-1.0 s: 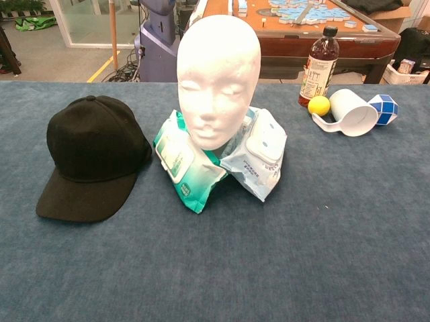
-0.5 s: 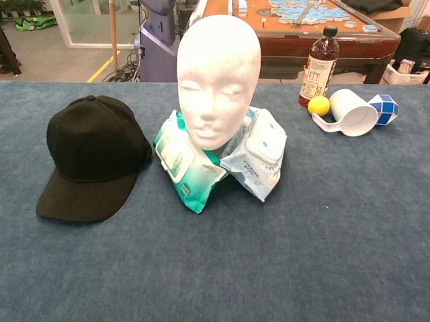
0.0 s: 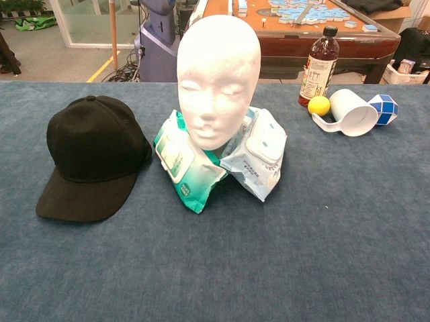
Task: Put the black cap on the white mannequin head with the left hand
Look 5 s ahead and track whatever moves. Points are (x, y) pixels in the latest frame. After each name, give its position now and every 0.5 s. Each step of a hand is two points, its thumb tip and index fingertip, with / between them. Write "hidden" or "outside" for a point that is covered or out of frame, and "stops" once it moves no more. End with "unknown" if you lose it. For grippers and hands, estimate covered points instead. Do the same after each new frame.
black baseball cap: (93, 158) (93, 158) (93, 158) (93, 158) (93, 158) (93, 158) (96, 140) (99, 122) (103, 107) (107, 98) (110, 93)
left robot hand: outside (23, 221)/(40, 184) (44, 229)/(60, 194) (51, 231)/(67, 197) (56, 230)/(71, 197) (62, 226)/(72, 197) (65, 199)/(73, 164) (58, 167)/(63, 132) (59, 139)/(62, 103) (71, 120)/(72, 86) (86, 107)/(85, 89)

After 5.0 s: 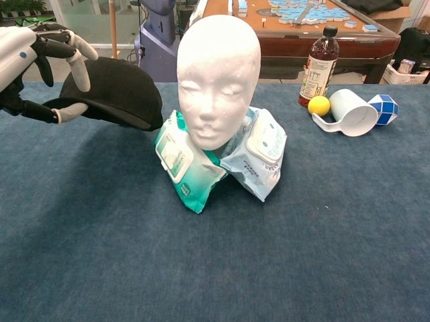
black baseball cap: (110, 93) (98, 93) (93, 70) (126, 23) (178, 1) (235, 14) (228, 44) (220, 56) stops
left robot hand: (86, 107)/(85, 89) (83, 97)/(79, 86) (61, 17)/(59, 4) outside outside (273, 14)/(273, 12) (252, 75)/(252, 61) (215, 92)/(216, 64) (157, 104)/(160, 56) (68, 114)/(74, 54) outside

